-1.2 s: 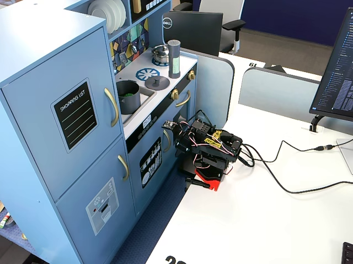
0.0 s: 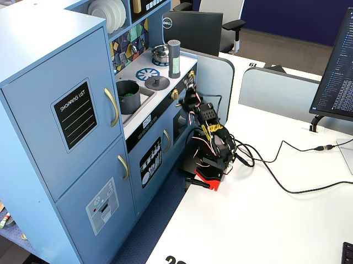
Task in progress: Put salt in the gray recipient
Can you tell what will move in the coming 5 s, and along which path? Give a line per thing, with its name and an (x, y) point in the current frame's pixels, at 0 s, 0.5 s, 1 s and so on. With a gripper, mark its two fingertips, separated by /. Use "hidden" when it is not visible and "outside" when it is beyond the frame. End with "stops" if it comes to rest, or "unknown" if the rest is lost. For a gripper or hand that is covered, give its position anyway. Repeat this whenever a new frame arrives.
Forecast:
gray salt shaker: (174, 59) (174, 59) (174, 59) (173, 59) (167, 56) (151, 57) (130, 70) (121, 76) (119, 75) (118, 72) (118, 69)
black robot gripper: (179, 101)/(184, 101) (173, 73)/(185, 72) (164, 65)/(182, 62) (159, 60)/(176, 56) (155, 52)/(169, 51) (145, 56)/(150, 52) (127, 75)/(125, 61) (115, 82)/(117, 67) (114, 80)/(115, 64) (113, 79)/(114, 62) (114, 76)/(113, 58)

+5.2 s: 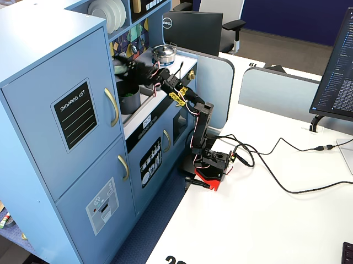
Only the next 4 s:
gray salt shaker: (118, 68) (155, 59) (175, 57) (175, 55) (175, 58) stops
black robot gripper: (114, 75)/(113, 57) (149, 60)/(155, 52) (166, 55)/(177, 53) (166, 52)/(178, 51) (165, 56)/(178, 55) (165, 60)/(179, 58) (173, 77)/(182, 74) (174, 110)/(180, 108) (176, 142)/(178, 142)

